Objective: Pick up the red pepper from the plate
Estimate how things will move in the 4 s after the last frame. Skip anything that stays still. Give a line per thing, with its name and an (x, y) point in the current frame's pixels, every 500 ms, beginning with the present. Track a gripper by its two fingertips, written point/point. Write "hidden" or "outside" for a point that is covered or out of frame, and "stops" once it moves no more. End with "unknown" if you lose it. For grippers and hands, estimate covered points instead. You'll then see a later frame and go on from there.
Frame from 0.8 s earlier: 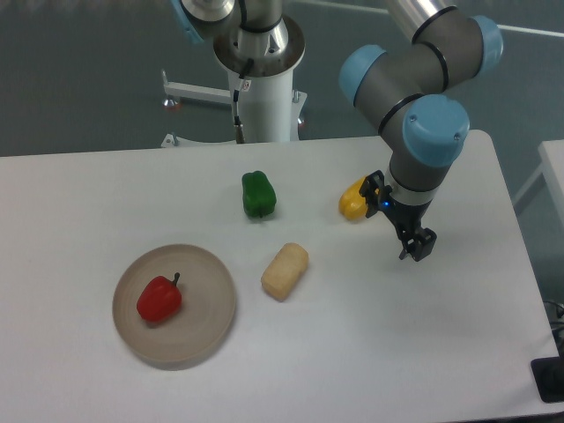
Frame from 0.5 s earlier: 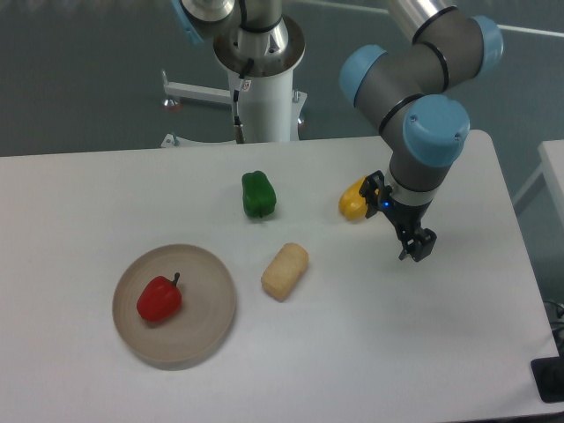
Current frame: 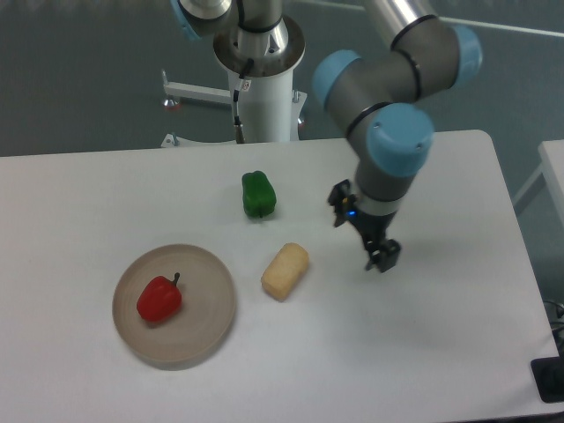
red pepper: (159, 299) (159, 299) (159, 299) (159, 299) (160, 300) (248, 287) (337, 258) (378, 226) (383, 222)
gripper: (382, 263)/(352, 224) (251, 292)/(225, 252) (179, 304)/(154, 266) (170, 320)/(145, 284) (160, 308)/(157, 304) (234, 303)/(229, 299) (335, 268)/(329, 264) (384, 230)/(378, 225) (388, 230)/(382, 224)

